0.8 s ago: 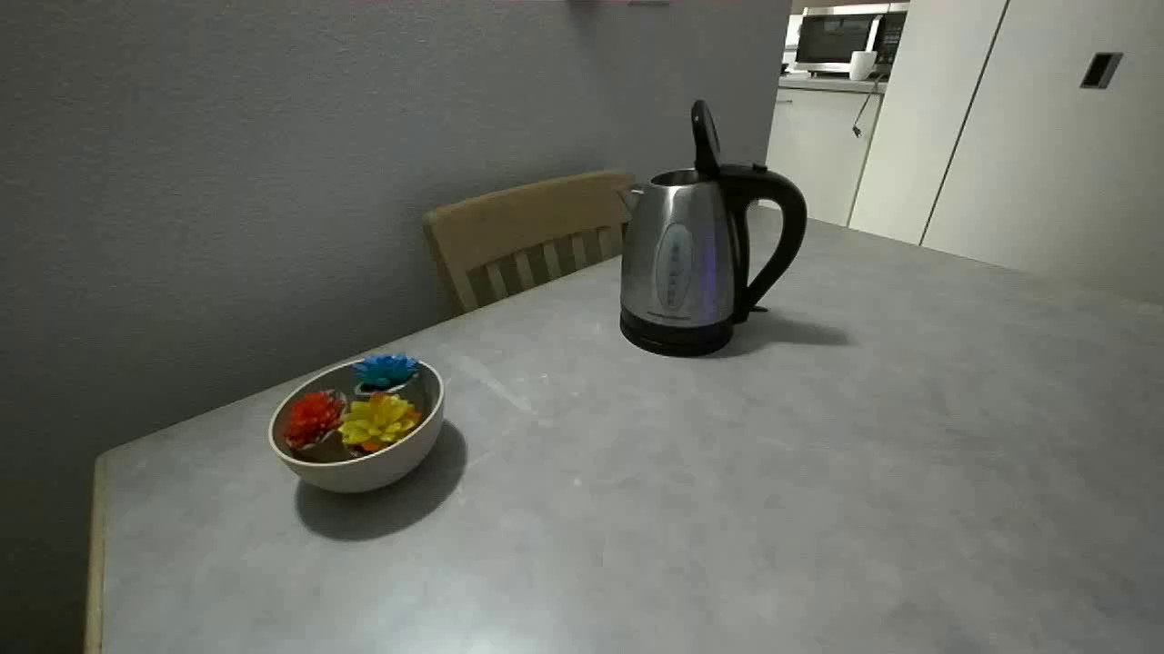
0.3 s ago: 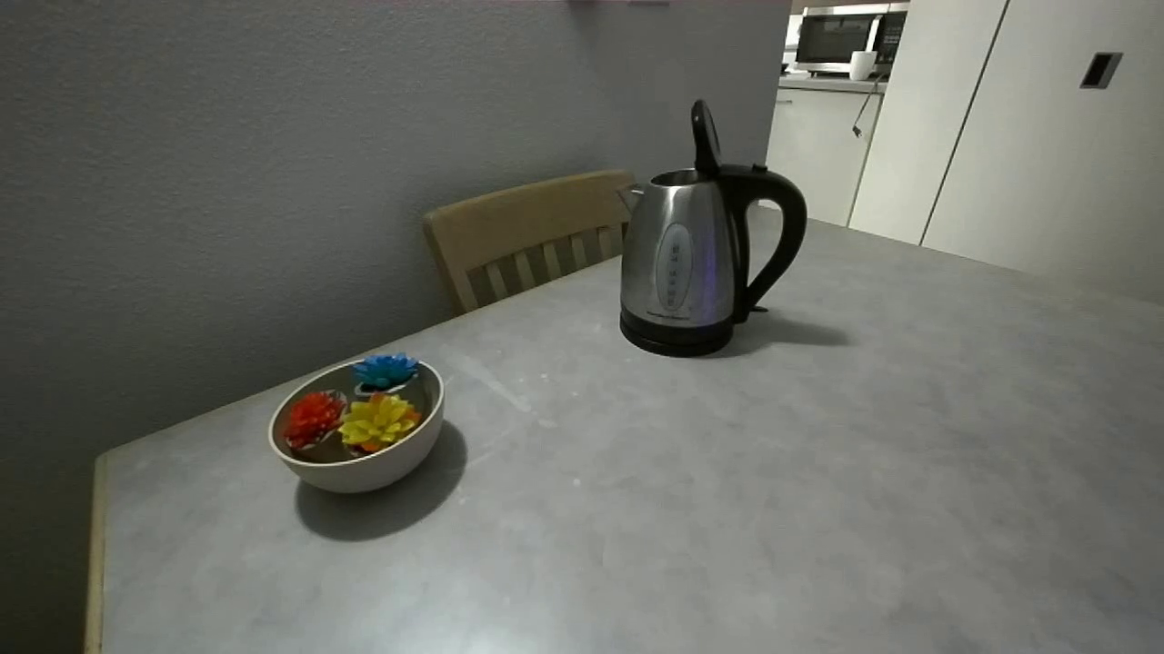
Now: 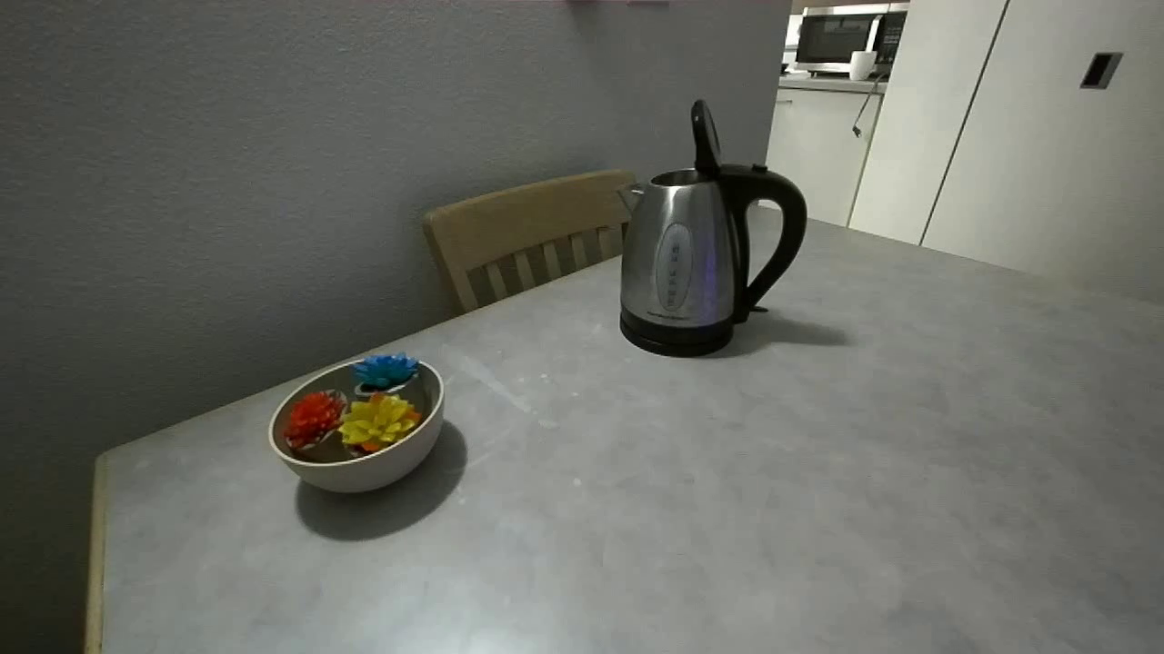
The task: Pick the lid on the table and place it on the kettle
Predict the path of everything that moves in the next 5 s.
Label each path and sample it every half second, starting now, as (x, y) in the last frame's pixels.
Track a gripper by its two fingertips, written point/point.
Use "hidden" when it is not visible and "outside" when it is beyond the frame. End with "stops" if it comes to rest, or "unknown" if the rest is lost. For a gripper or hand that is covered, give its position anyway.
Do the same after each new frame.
black kettle lid: (706, 138) (706, 138) (706, 138) (706, 138) (706, 138) (706, 138) (706, 138) (706, 138) (706, 138) (704, 139) (684, 158)
black robot gripper: outside outside outside outside outside outside (781, 43)/(796, 46) (770, 72)/(780, 76) (765, 76)/(775, 79) (721, 117)/(730, 121) (685, 153)/(694, 155)

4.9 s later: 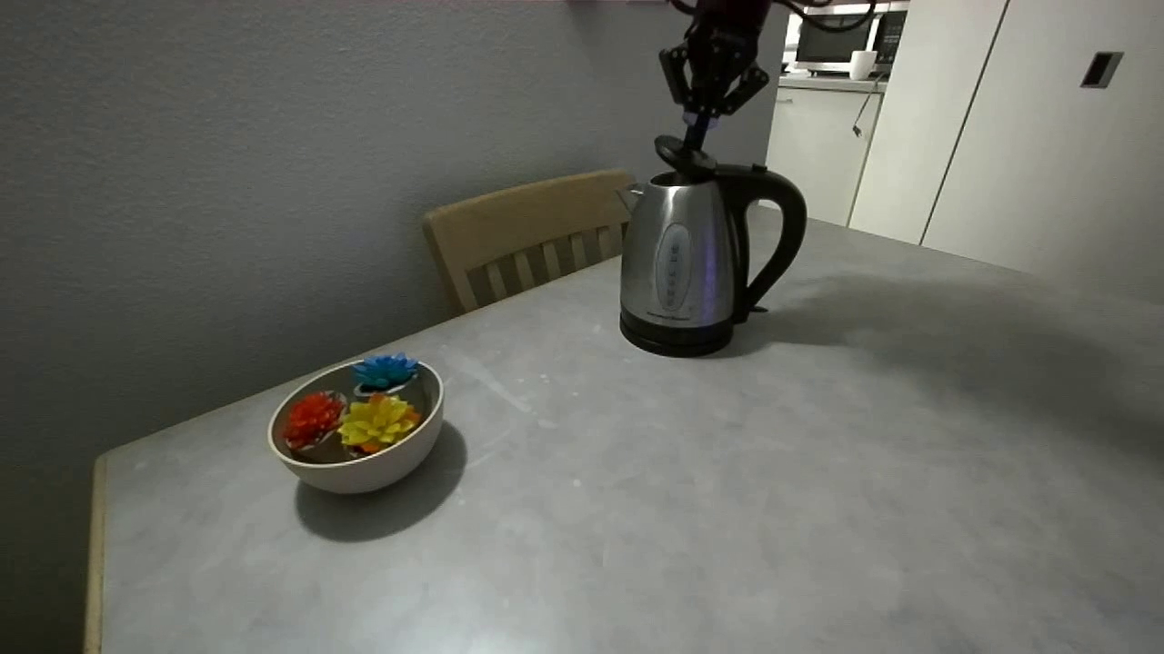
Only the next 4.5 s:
black kettle lid: (684, 156) (684, 172) (697, 174) stops
black robot gripper: (686, 151)/(695, 153) (679, 169)/(688, 171) (690, 172)/(699, 173) (696, 174)/(705, 174) (690, 170)/(699, 170) (681, 123)/(691, 123) (673, 98)/(695, 97) (659, 95)/(711, 92) (643, 105)/(721, 101) (637, 118)/(722, 114)

